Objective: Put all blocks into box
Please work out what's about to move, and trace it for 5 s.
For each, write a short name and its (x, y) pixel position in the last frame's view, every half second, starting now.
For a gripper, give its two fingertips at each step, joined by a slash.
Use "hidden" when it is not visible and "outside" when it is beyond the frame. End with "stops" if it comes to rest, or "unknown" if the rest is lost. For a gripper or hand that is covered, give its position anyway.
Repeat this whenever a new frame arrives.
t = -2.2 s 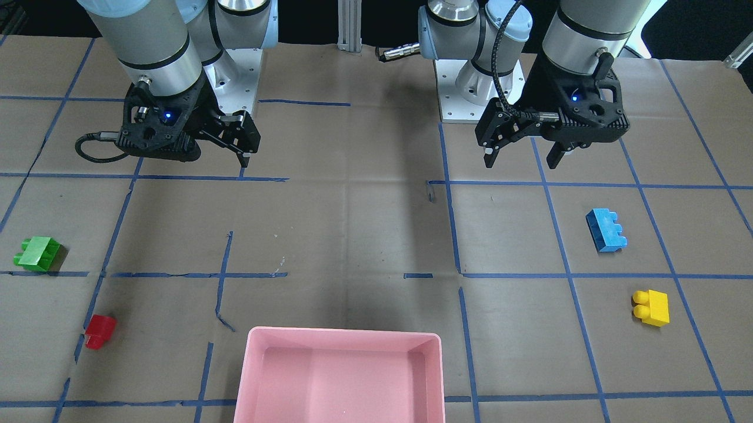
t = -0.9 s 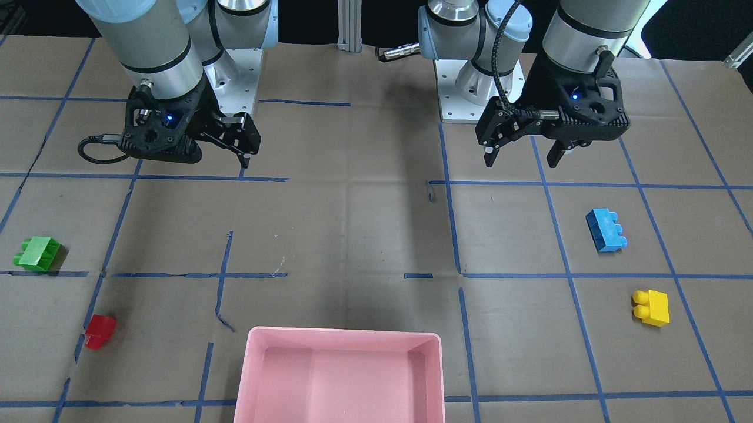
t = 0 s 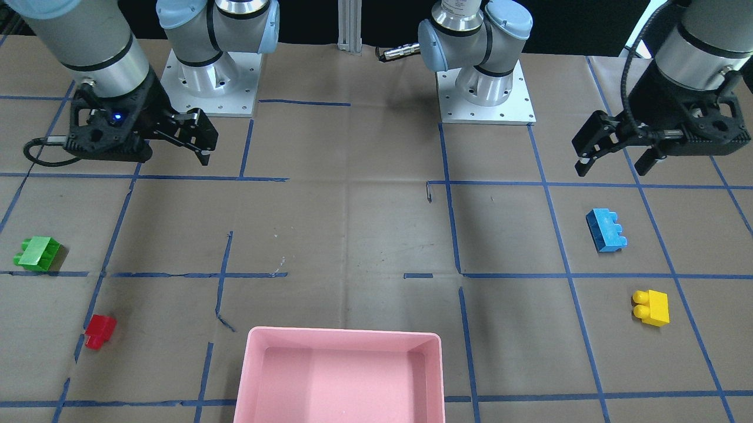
blue block: (606, 230) (606, 230) (606, 230) (606, 230) (606, 230) (606, 230) (606, 230) (606, 230) (606, 230) (628, 235) (654, 241)
robot's left gripper: (641, 173)/(587, 174) (710, 165)/(663, 164) (707, 169)/(665, 168) (682, 198)/(643, 199) (656, 221)/(621, 223) (639, 229)/(606, 232) (629, 232)/(597, 235) (626, 232)/(594, 236) (622, 234)/(594, 236) (620, 235)/(599, 238) (646, 244)/(623, 245)
robot's right gripper: (204, 162)/(147, 159) (127, 156)/(70, 153) (90, 162)/(37, 160) (93, 187)/(44, 185) (67, 208)/(20, 203) (37, 244)/outside (35, 259)/outside (49, 260)/(7, 252) (48, 253)/(4, 248) (51, 252)/(7, 248) (55, 253)/(13, 249)

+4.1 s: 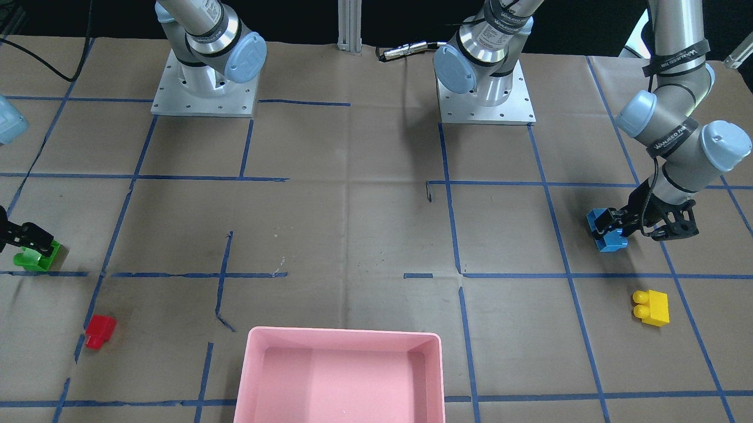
blue block: (606, 230) (632, 236) (659, 242) (685, 248) (589, 294) (484, 342) (398, 384) (382, 397) stops
green block: (38, 254) (38, 254) (38, 254) (38, 254) hidden hidden hidden (2, 251) (107, 311) (224, 369) (319, 408)
robot's left gripper: (621, 234)/(594, 237) (622, 236)/(601, 238) (652, 246)/(629, 247) (694, 257)/(665, 256) (673, 306)/(635, 300) (513, 364)/(472, 354) (422, 393)/(384, 384) (419, 404)/(365, 392) (482, 391)/(421, 381) (617, 345)/(555, 335) (686, 305)/(632, 293)
robot's right gripper: (48, 252)/(4, 248) (52, 252)/(9, 248) (55, 253)/(13, 249) (52, 254)/(18, 251) (37, 251)/(9, 248) (0, 228)/outside outside (20, 275)/outside (144, 328)/(116, 308) (276, 416)/(246, 391) (341, 414)/(310, 392)

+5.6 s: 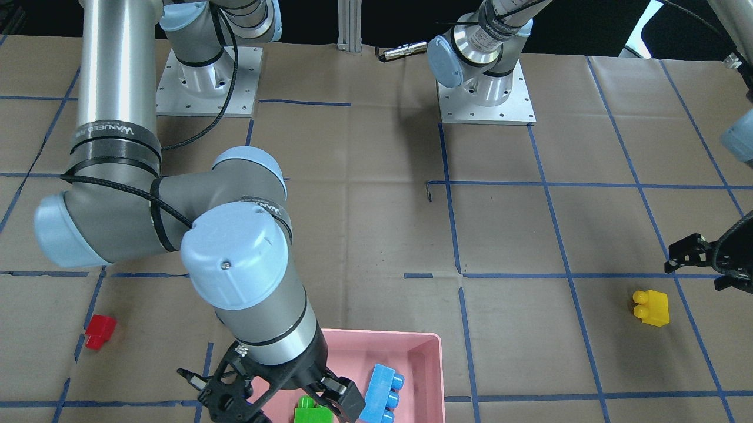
yellow block: (651, 308) (651, 308) (651, 308) (651, 308) (651, 308) (652, 309) (652, 310) (653, 311) (659, 314) (678, 323) (616, 348)
red block: (100, 331) (100, 331) (100, 331) (100, 331) (100, 331) (100, 331) (100, 333) (100, 334) (95, 333) (72, 319) (80, 313)
robot's left gripper: (710, 286)/(664, 271) (683, 293)/(640, 278) (679, 303)/(636, 286) (681, 317)/(637, 298) (667, 320)/(626, 301) (667, 314)/(626, 296) (670, 313)/(629, 295) (668, 316)/(634, 301) (665, 316)/(638, 304) (684, 323)/(654, 310) (682, 355)/(643, 342)
robot's right gripper: (344, 413)/(295, 380) (236, 380)/(182, 354) (124, 328)/(75, 307) (114, 313)/(72, 292) (119, 313)/(77, 298) (119, 320)/(77, 306) (118, 330)/(76, 316) (119, 334)/(78, 320) (107, 330)/(91, 325) (88, 323)/(71, 317) (89, 303)/(70, 296)

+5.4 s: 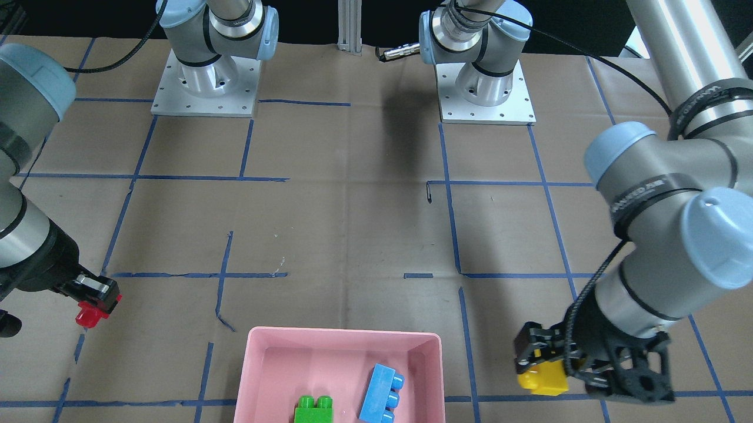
yellow block: (544, 375) (480, 388) (417, 401) (372, 410) hidden hidden hidden hidden hidden hidden hidden
red block: (95, 310) (104, 317) (112, 324) (136, 338) (203, 371) (269, 404) (294, 407) (296, 389) (285, 361) stops
robot's left gripper: (564, 373)/(527, 367) (438, 394)/(404, 394) (395, 400)/(357, 403) (435, 387)/(380, 391) (567, 321)/(508, 317) (593, 236)/(533, 231) (557, 195)/(498, 189) (559, 180)/(500, 175) (566, 180)/(506, 175) stops
robot's right gripper: (110, 307)/(91, 300) (128, 313)/(112, 304) (134, 323)/(118, 314) (139, 337)/(123, 327) (204, 362)/(187, 353) (282, 404)/(264, 394) (313, 406)/(295, 397) (323, 407)/(276, 383) (274, 349)/(215, 337) (230, 238)/(165, 242) (227, 180)/(165, 182)

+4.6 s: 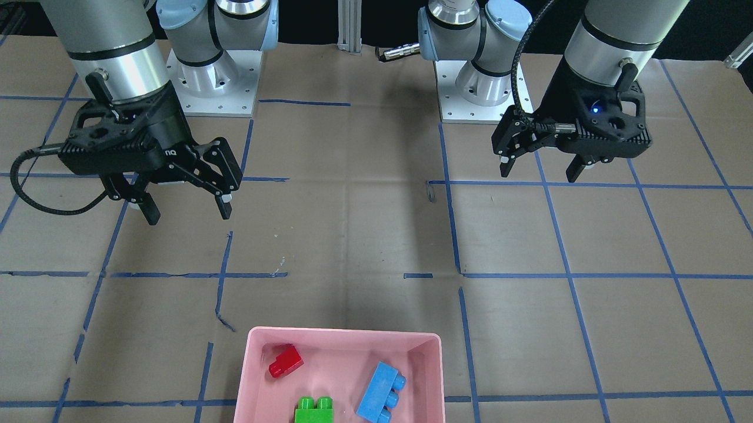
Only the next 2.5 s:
robot's right gripper: (228, 224)/(163, 228) (226, 171)/(164, 172) (226, 131)/(165, 131) stops

